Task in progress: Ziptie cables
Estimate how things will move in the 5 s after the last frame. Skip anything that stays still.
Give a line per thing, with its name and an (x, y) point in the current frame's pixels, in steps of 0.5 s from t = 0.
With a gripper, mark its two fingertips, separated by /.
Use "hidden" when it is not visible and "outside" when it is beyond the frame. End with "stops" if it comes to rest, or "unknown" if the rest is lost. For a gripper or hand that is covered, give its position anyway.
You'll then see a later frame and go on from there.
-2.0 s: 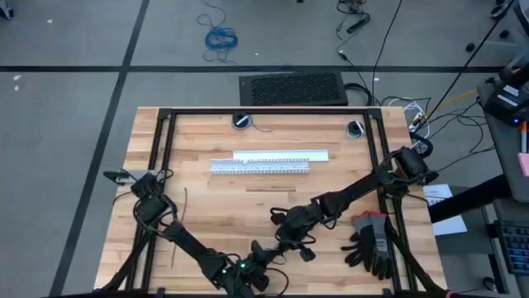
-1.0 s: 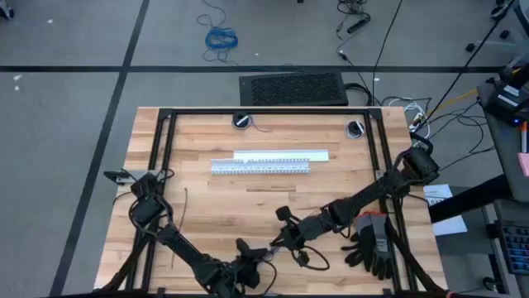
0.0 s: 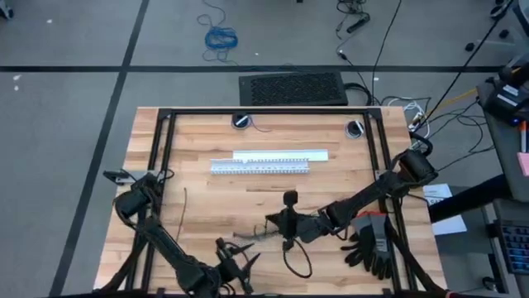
multicolored wire bundle: (277, 232) (283, 220) (284, 220) (285, 219) (285, 219) (285, 219) (285, 221) (285, 223) stops
black zip tie: (292, 223) (296, 216) (300, 216) (305, 215) (306, 215) (306, 214) (304, 212) (288, 209) (272, 207) (262, 203) (256, 203)
left gripper: (254, 243)/(260, 253) (257, 228)/(264, 236) (252, 220)/(263, 227) (247, 213)/(262, 218) (246, 213)/(263, 214) (249, 223)/(264, 215) (246, 223)/(251, 221) (246, 226)/(251, 224) (246, 229)/(250, 226) (246, 231)/(250, 228) (244, 225)/(249, 227)
right gripper: (265, 216)/(266, 219) (262, 209)/(263, 211) (262, 213)/(263, 216) (263, 218)/(264, 220) (263, 217)/(264, 219) (264, 212)/(265, 214) (281, 219)/(282, 222) (280, 197)/(281, 199) (280, 174)/(281, 176) (289, 161)/(289, 164) (299, 190)/(300, 194)

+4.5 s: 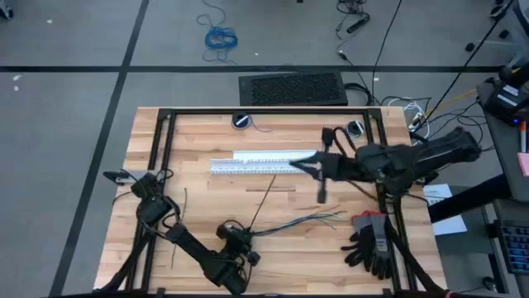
black zip tie: (262, 203) (256, 203) (250, 203) (249, 202) (246, 200) stops
left gripper: (246, 231)/(250, 228) (244, 225)/(249, 227) (240, 222)/(248, 227) (235, 226)/(241, 231) (225, 222)/(229, 225) (212, 211)/(217, 213) (199, 201)/(207, 202) (185, 190)/(197, 191) (184, 194)/(188, 194) (185, 195)/(188, 195) (210, 183)/(213, 182)
right gripper: (289, 161)/(289, 164) (299, 190)/(300, 194) (306, 213)/(307, 218) (302, 211)/(304, 216) (298, 216)/(301, 222) (295, 229)/(297, 232) (297, 233)/(298, 236) (298, 237)/(298, 240) stops

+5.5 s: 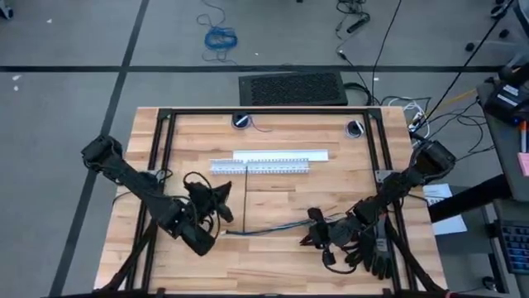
multicolored wire bundle: (282, 227) (282, 227) (282, 227) (282, 227) (282, 227) (282, 227) (282, 227) (283, 228) (285, 229) (288, 230) (291, 232)
black zip tie: (210, 211) (226, 220) (245, 214) (264, 207) (274, 205) (272, 206) (273, 210) (274, 212) (274, 214) (275, 216) (276, 222)
left gripper: (229, 182)/(231, 182) (238, 191)/(241, 192) (256, 184)/(258, 184) (274, 176)/(276, 177) (283, 171)/(286, 172) (282, 171)/(285, 172) (284, 177)/(286, 178) (285, 180)/(287, 180) (285, 181)/(288, 181) stops
right gripper: (300, 242)/(301, 245) (299, 241)/(300, 244) (300, 242)/(301, 245) (300, 243)/(302, 246) (301, 243)/(303, 247) (300, 235)/(301, 238) (297, 220)/(300, 227) (297, 218)/(301, 226) (299, 221)/(303, 226) stops

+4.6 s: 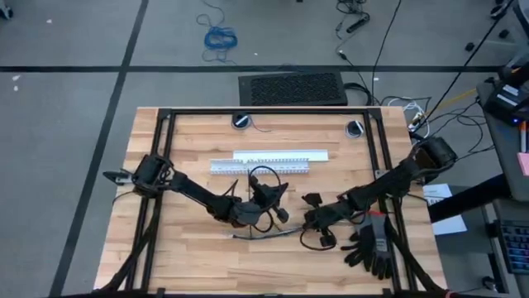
black zip tie: (250, 204) (250, 209) (250, 212) (246, 213) (241, 213) (240, 214) (241, 215) (242, 217) (243, 217) (244, 218) (246, 221)
black zip tie: (275, 217) (276, 223) (277, 220) (274, 217) (271, 214) (266, 215) (259, 219) (255, 222) (255, 222) (257, 222) (260, 223)
left gripper: (286, 182)/(288, 183) (285, 185)/(288, 185) (287, 185)/(289, 185) (284, 183)/(287, 184) (281, 182)/(284, 183) (276, 184)/(278, 185) (268, 189)/(271, 190) stops
right gripper: (303, 226)/(305, 228) (299, 225)/(302, 228) (303, 227)/(305, 230) (302, 226)/(305, 230) (302, 226)/(304, 229) (291, 228)/(295, 234) (274, 233)/(279, 241) (263, 238)/(268, 245) (264, 240)/(268, 245) (266, 241)/(269, 245) (269, 244)/(271, 248)

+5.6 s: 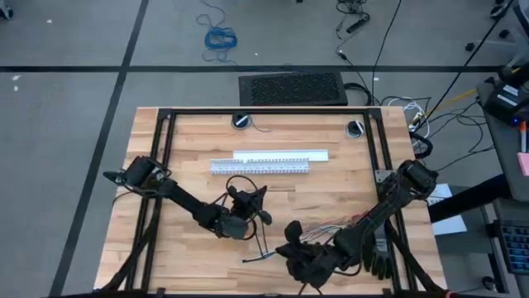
multicolored wire bundle: (299, 240) (298, 237) (296, 233) (295, 232) (293, 232) (291, 232) (292, 232) (292, 234) (293, 234) (293, 236) (293, 240)
black zip tie: (249, 225) (248, 221) (247, 216) (245, 216) (242, 219) (239, 222) (239, 224) (239, 229) (239, 231) (240, 233) (242, 241)
black zip tie: (264, 223) (268, 228) (272, 232) (273, 234) (273, 233) (272, 235) (271, 247) (270, 260) (270, 252) (272, 260) (273, 269)
left gripper: (265, 185)/(268, 187) (268, 189)/(271, 190) (271, 192)/(273, 193) (272, 192)/(274, 193) (272, 192)/(274, 193) (272, 194)/(275, 195) (275, 207)/(278, 208) (278, 218)/(280, 219) (281, 212)/(283, 212) (275, 220)/(278, 221) (271, 231)/(273, 232)
right gripper: (275, 248)/(277, 252) (274, 243)/(276, 246) (273, 237)/(274, 241) (274, 234)/(276, 240) (279, 233)/(280, 242) (283, 237)/(285, 248) (291, 263)/(296, 271) (296, 277)/(301, 285) (301, 282)/(305, 291) (306, 286)/(310, 296) (301, 291)/(305, 296)

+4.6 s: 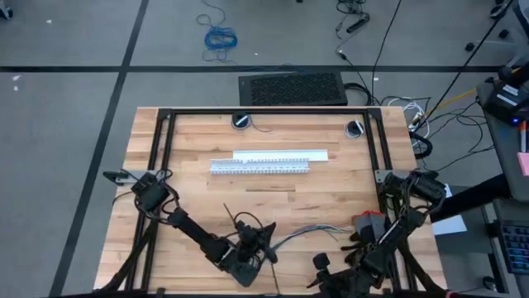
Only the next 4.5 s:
black zip tie: (240, 233) (242, 243) stops
left gripper: (274, 223)/(276, 223) (270, 233)/(273, 234) (273, 234)/(275, 235) (273, 234)/(276, 235) (274, 234)/(276, 234) (274, 233)/(277, 234) (274, 233)/(277, 234) (274, 233)/(277, 234) (275, 235)/(277, 237) (275, 238)/(278, 239)
right gripper: (307, 287)/(311, 296) (299, 291)/(304, 296) (293, 296)/(298, 296) (286, 296)/(290, 296) (279, 296)/(282, 296) (275, 296)/(278, 296) (275, 296)/(278, 296) (275, 296)/(278, 296) outside outside

